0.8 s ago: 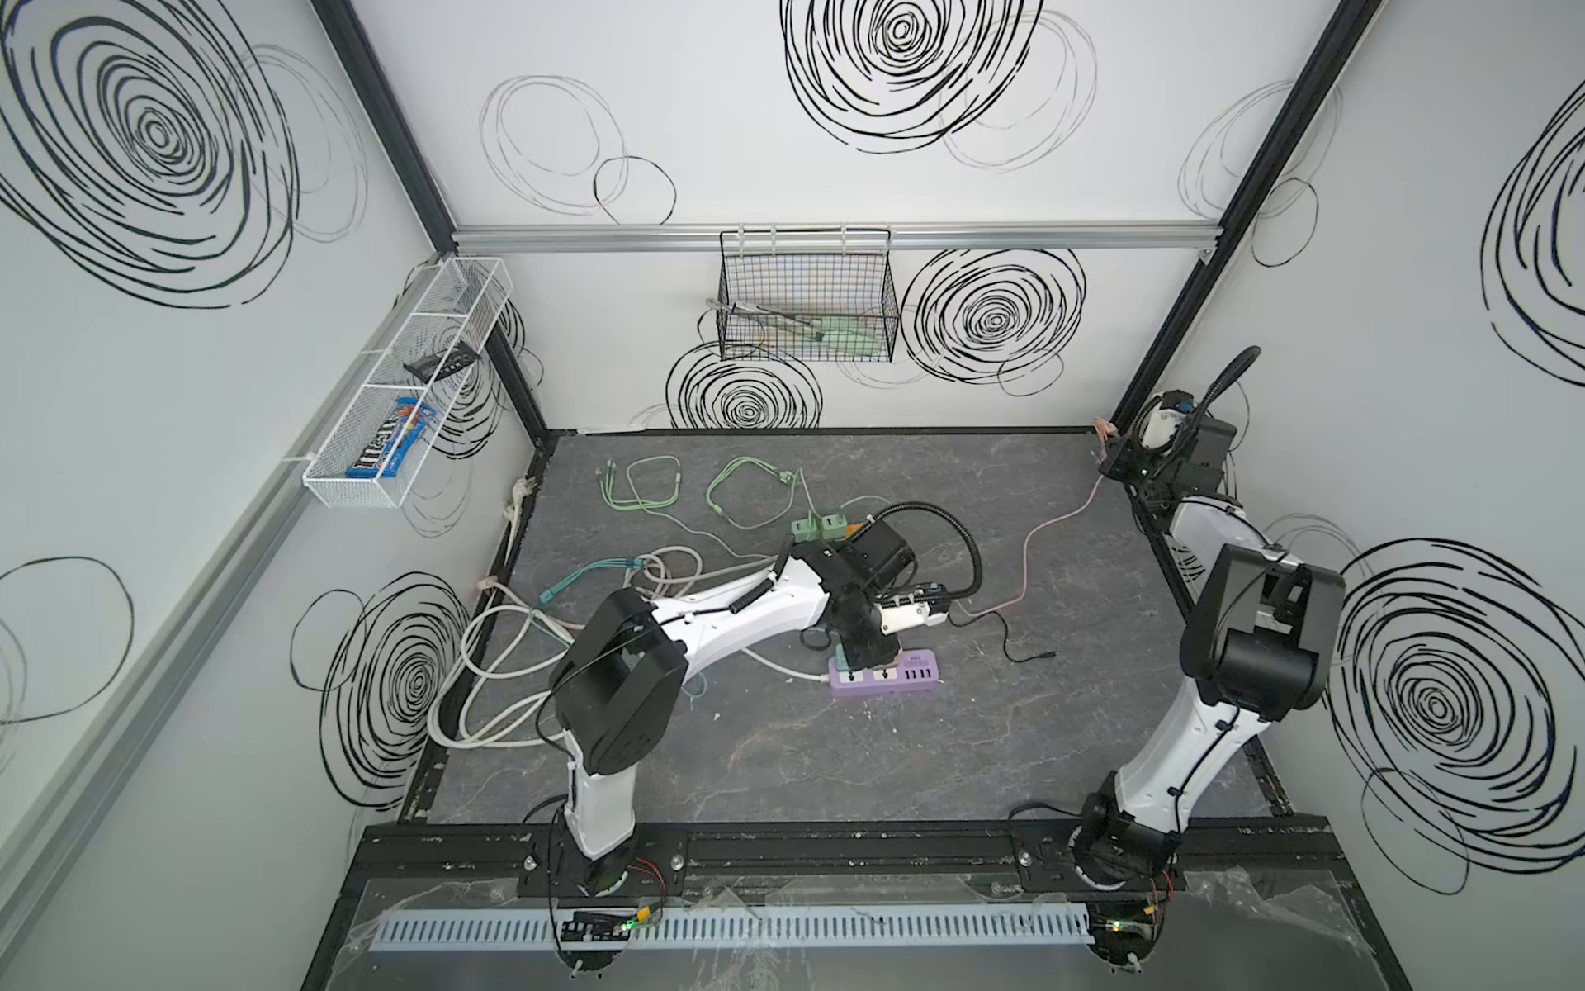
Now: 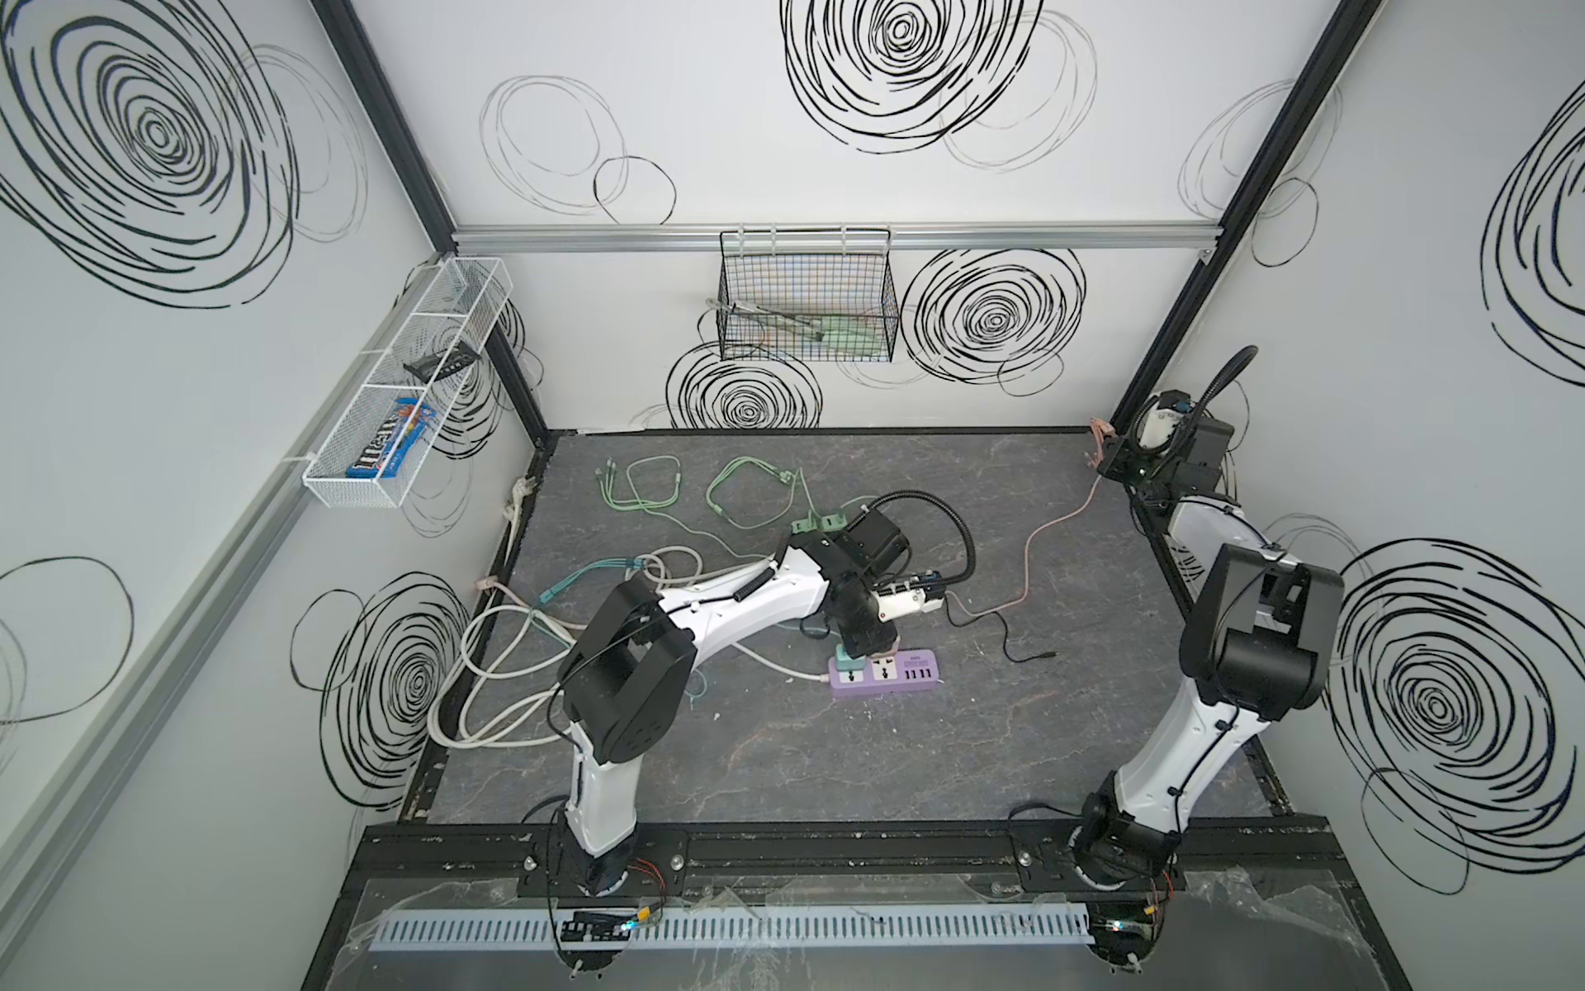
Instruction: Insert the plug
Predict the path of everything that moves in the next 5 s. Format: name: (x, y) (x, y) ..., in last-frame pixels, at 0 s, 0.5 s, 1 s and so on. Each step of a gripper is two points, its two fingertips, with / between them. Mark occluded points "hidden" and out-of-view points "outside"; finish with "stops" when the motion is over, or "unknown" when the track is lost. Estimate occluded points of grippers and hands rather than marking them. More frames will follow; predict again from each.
pink cable: (1028, 538) (1028, 538) (1028, 538) (1028, 538) (1028, 538) (1028, 538) (1014, 539) (997, 549) (999, 562) stops
left gripper: (872, 652)/(896, 644) (873, 653)/(896, 644) (874, 654)/(896, 644) (864, 657)/(889, 649) (862, 661)/(884, 654) (863, 661)/(895, 651) (857, 649)/(895, 629) (799, 594)/(824, 567) (634, 582)/(656, 566) (559, 620)/(578, 607) (562, 611)/(581, 599)
right gripper: (1100, 458)/(1107, 446) (1100, 458)/(1107, 446) (1100, 458)/(1107, 446) (1100, 458)/(1107, 446) (1100, 458)/(1107, 446) (1101, 458)/(1109, 446) (1077, 460)/(1084, 445) (1019, 472)/(1019, 447) (1032, 503)/(1039, 476) (1046, 566)/(1059, 539) (1018, 611)/(1027, 578)

